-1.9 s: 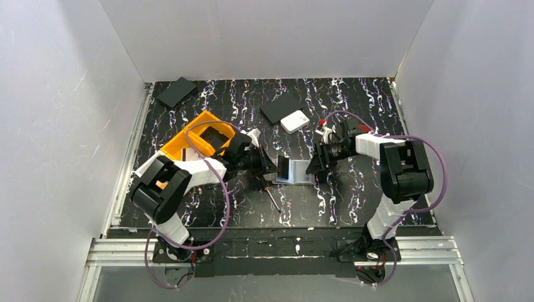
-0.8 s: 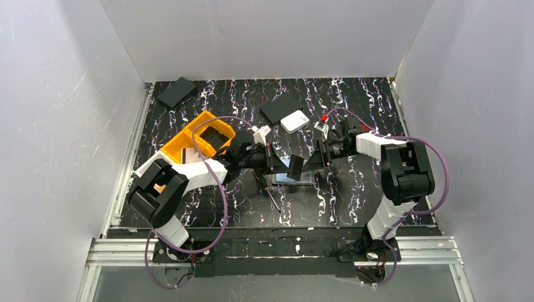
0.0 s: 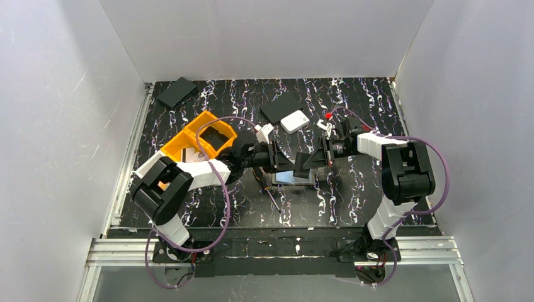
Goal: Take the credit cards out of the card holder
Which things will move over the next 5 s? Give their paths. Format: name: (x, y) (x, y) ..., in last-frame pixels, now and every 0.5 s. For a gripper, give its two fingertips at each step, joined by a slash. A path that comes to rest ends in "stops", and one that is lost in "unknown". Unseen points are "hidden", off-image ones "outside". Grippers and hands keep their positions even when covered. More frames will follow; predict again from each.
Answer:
black credit card: (302, 165) (311, 163) (311, 161) (312, 165) (311, 169) (304, 171) (273, 168) (241, 159) (227, 144) (216, 131) (215, 131)
robot's left gripper: (293, 168)/(295, 167) (279, 167)/(287, 159) (302, 172)/(306, 156) (308, 174)/(310, 166) (309, 171)/(309, 171) (294, 169)/(294, 169) (267, 151)/(267, 151) (239, 143)/(239, 143) (225, 124)/(225, 124) stops
robot's right gripper: (303, 167)/(303, 167) (312, 164)/(312, 164) (313, 163)/(313, 163) (314, 166)/(314, 166) (313, 172)/(313, 172) (318, 195)/(312, 168) (319, 177)/(324, 157) (320, 171)/(328, 152) stops

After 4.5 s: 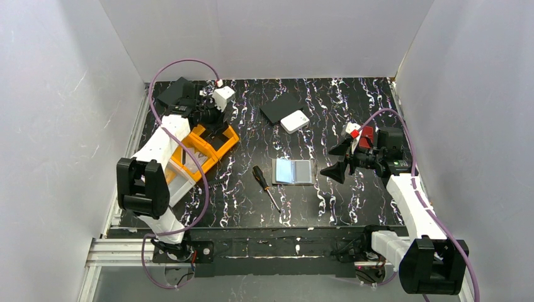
robot's left gripper: (223, 124)/(223, 124) (221, 124)/(221, 124) (221, 129)/(221, 129) (219, 131)/(220, 132) (198, 102)/(215, 108) (214, 141)/(230, 140) (255, 178)/(270, 179) (280, 177)/(294, 178) (291, 175)/(294, 175) stops
robot's right gripper: (320, 171)/(328, 152) (320, 171)/(328, 152) (320, 171)/(328, 152) (320, 171)/(328, 152) (321, 171)/(328, 152) (321, 170)/(331, 153) (322, 171)/(332, 159) (314, 171)/(315, 169) (308, 165)/(308, 165) (312, 169)/(312, 169) (311, 170)/(311, 170)

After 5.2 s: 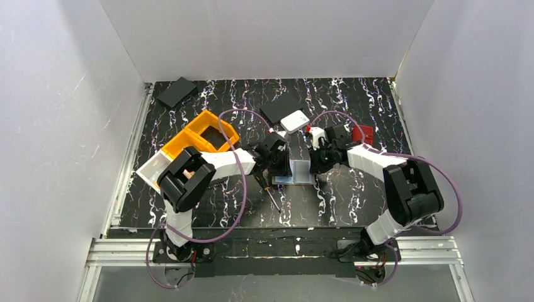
robot's right gripper: (310, 171)/(311, 171) (307, 172)/(309, 171) (305, 175)/(307, 174) (305, 175)/(309, 174) (304, 174)/(307, 174) (302, 172)/(305, 172) (300, 171)/(302, 171) (298, 171)/(300, 172) (296, 173)/(298, 174) stops

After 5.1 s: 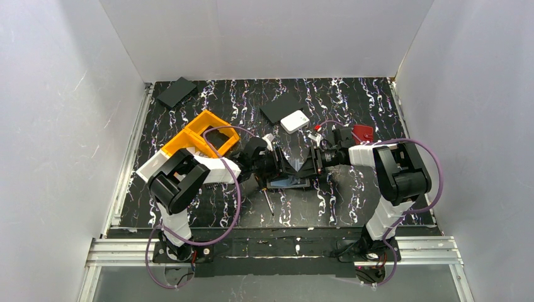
card holder with blue sleeves: (289, 175) (289, 175) (289, 175) (289, 174) (288, 175) (288, 175) (287, 175) (291, 169) (294, 164) (296, 164) (299, 164)
black credit card: hidden hidden hidden hidden hidden hidden (280, 174) (286, 167) (290, 162) (293, 162) (297, 162)
robot's left gripper: (289, 176)/(296, 173) (288, 176)/(294, 173) (289, 177)/(295, 174) (286, 177)/(293, 173) (282, 177)/(285, 175) (280, 176)/(280, 176) (281, 174)/(281, 174) (286, 166)/(286, 166) (290, 163)/(290, 163) (294, 165)/(294, 165) (295, 165)/(295, 164)
robot's right gripper: (295, 176)/(298, 177) (295, 178)/(299, 179) (293, 181)/(298, 181) (296, 180)/(300, 180) (298, 177)/(303, 176) (300, 177)/(306, 175) (296, 177)/(300, 174) (295, 172)/(299, 172) (298, 166)/(299, 167) (301, 163)/(302, 165) (303, 163)/(303, 163)

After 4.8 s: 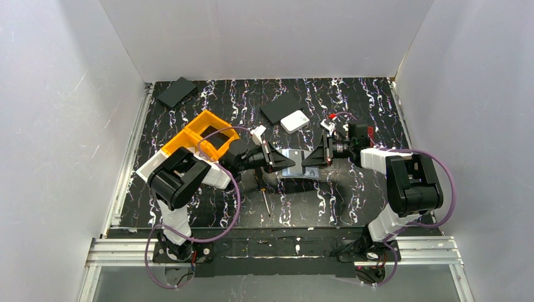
card holder with blue sleeves: (299, 164) (300, 164) (299, 164) (280, 165) (280, 171) stops
black credit card: (296, 162) (297, 162) (298, 162) (302, 163) (303, 164) (302, 166) (295, 180) (294, 188) (294, 192) (290, 187) (292, 170)
robot's left gripper: (295, 164)/(295, 164) (294, 164)/(295, 163) (290, 163)/(290, 163) (281, 166)/(281, 166) (274, 172)/(275, 172) (255, 163)/(270, 162) (270, 164)/(280, 175) (287, 182)/(291, 190) (293, 190)/(293, 190) (283, 178)/(283, 178) (290, 172)/(290, 172)
robot's right gripper: (302, 163)/(302, 164) (303, 163)/(303, 163) (304, 163)/(304, 163) (308, 165)/(308, 165) (309, 166)/(309, 166) (307, 167)/(307, 167) (299, 183)/(299, 183) (300, 190)/(300, 190) (300, 192)/(300, 189) (304, 184)/(302, 172) (305, 179)/(300, 171)

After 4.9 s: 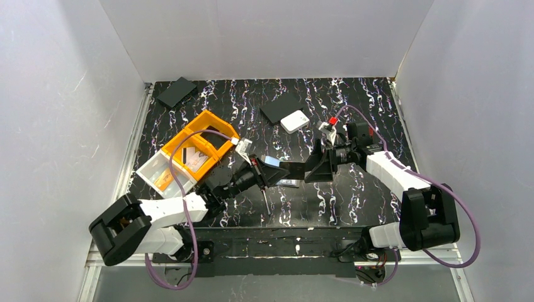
black credit card: (292, 170) (293, 169) (293, 171) (292, 178) (291, 184) (264, 168) (234, 149) (221, 138) (214, 129) stops
robot's left gripper: (289, 171)/(289, 171) (292, 172)/(292, 172) (255, 149)/(269, 157) (279, 163)/(284, 177) (290, 177)/(292, 183) (293, 183)/(293, 183) (254, 160)/(254, 160) (217, 131)/(217, 131) (216, 126)/(216, 126) (217, 126)/(217, 126) (216, 130)/(216, 130)
robot's right gripper: (305, 179)/(300, 170) (302, 175)/(302, 175) (302, 173)/(302, 173) (300, 185)/(300, 185) (300, 187)/(300, 187) (300, 188)/(300, 187) (305, 183)/(306, 169) (306, 178)/(308, 165) stops

